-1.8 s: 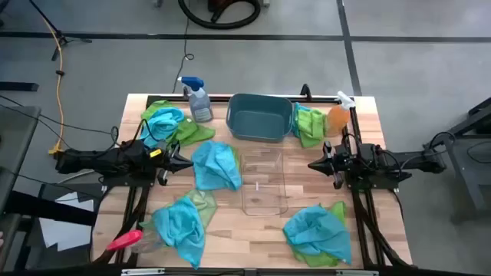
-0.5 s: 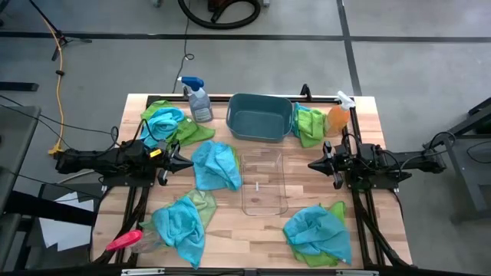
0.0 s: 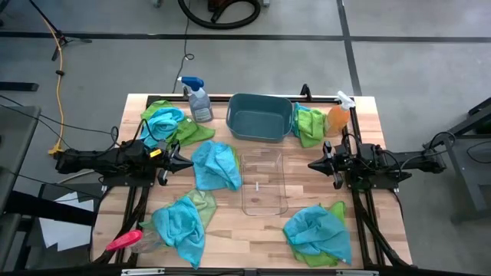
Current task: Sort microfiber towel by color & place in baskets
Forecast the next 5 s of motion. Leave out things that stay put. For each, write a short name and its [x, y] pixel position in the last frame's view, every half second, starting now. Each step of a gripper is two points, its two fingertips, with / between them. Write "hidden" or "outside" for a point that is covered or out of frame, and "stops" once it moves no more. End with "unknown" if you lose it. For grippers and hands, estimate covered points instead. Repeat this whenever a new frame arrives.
robot's right gripper: [308, 166]/[308, 166] [308, 166]/[308, 166] [308, 166]/[308, 166] [308, 166]/[308, 166] [308, 166]/[308, 166] [308, 166]/[308, 166] [308, 166]/[308, 166] [308, 166]/[308, 166] [310, 155]/[310, 155] [328, 127]/[328, 127] [305, 133]/[314, 130]

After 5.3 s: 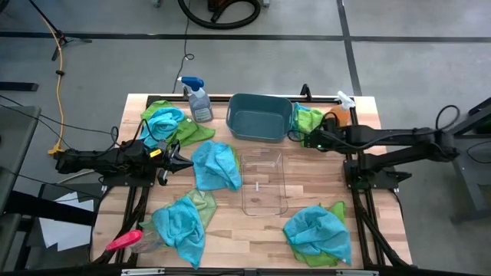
green microfiber towel: [311, 126] [311, 126] [310, 126] [310, 126] [300, 120] [287, 119] [287, 133] [284, 144] [278, 164] [263, 186] [265, 187]
robot's right gripper: [312, 136]/[323, 137] [312, 133]/[323, 134] [314, 133]/[320, 134] [316, 128]/[317, 128] [309, 110]/[309, 110] [299, 108]/[299, 108] [298, 130]/[298, 130] [298, 133]/[298, 133] [282, 160]/[282, 160] [277, 180]/[277, 180] [268, 181]/[268, 181]

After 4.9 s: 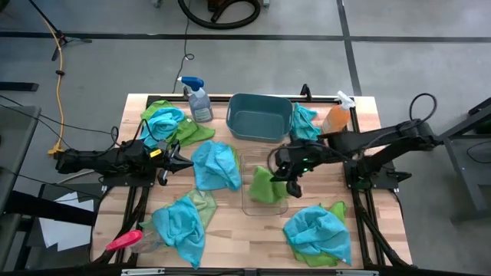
robot's left gripper: [193, 165]/[193, 165] [193, 165]/[193, 165] [193, 165]/[193, 165] [193, 165]/[193, 165] [193, 163]/[193, 163] [187, 145]/[187, 145] [186, 125]/[184, 129] [205, 129]/[209, 140] [203, 153]/[209, 159] [202, 160]/[210, 163] [212, 161]/[218, 163]
robot's right gripper: [271, 180]/[271, 180] [263, 182]/[263, 182] [265, 186]/[265, 180] [269, 182]/[267, 169] [275, 157]/[277, 144] [286, 157]/[291, 148] [289, 147]/[294, 139] [291, 141]/[296, 132] [291, 139]/[295, 130] stops

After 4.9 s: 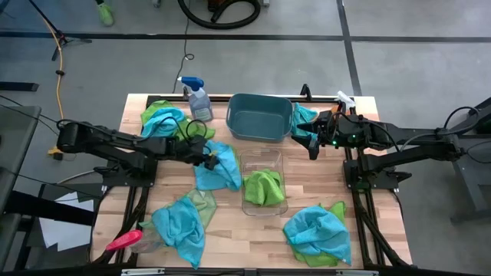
blue microfiber towel: [216, 166] [216, 163] [224, 135] [228, 145] [242, 137] [258, 125] [271, 119] [266, 122] stops
robot's left gripper: [211, 159]/[218, 162] [220, 152]/[220, 152] [214, 130]/[214, 130] [223, 133]/[223, 133] [258, 99]/[258, 99] [266, 102]/[266, 102] [254, 126]/[254, 126] [252, 123]/[257, 128] [254, 108]/[260, 116] [258, 114]/[260, 126] [255, 132]/[257, 144]
robot's right gripper: [291, 136]/[296, 127] [291, 136]/[296, 127] [290, 126]/[293, 116] [293, 125]/[292, 114] [295, 120]/[295, 108] stops

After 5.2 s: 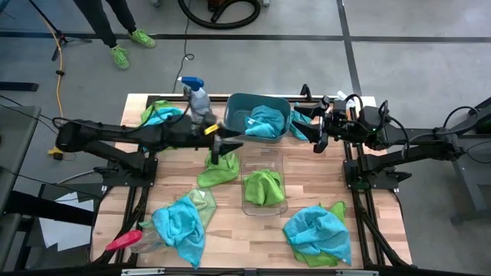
green microfiber towel: [220, 166] [220, 166] [220, 166] [220, 166] [222, 166] [218, 165] [209, 126] [224, 133] [254, 147] [272, 171] [270, 181]
robot's left gripper: [241, 135]/[242, 144] [225, 157]/[227, 167] [217, 159]/[220, 169] [220, 159]/[221, 170] [220, 163]/[222, 171] [218, 162]/[218, 162] [208, 124]/[208, 124] [220, 134]/[220, 134] [257, 147]/[257, 147] [272, 175]/[272, 175] [262, 180]/[262, 180]

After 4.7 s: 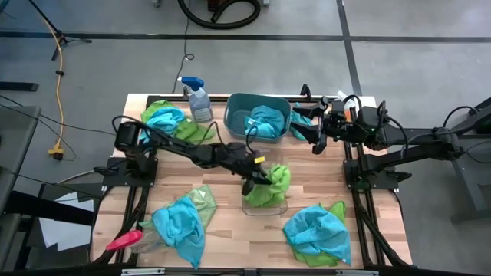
green microfiber towel: [273, 181] [267, 181] [262, 181] stops
robot's left gripper: [271, 182]/[271, 182] [260, 177]/[260, 177] [259, 174]/[261, 182] [249, 150]/[250, 160] [223, 124]/[223, 132] stops
robot's right gripper: [291, 122]/[293, 109] [290, 124]/[292, 111] [290, 124]/[292, 111] [283, 141]/[284, 130] [268, 168]/[269, 161] [267, 180]/[267, 179] [261, 186]/[261, 186] [262, 188]/[262, 188] [262, 177]/[262, 177] [287, 178]/[289, 171] [323, 210]/[331, 200]

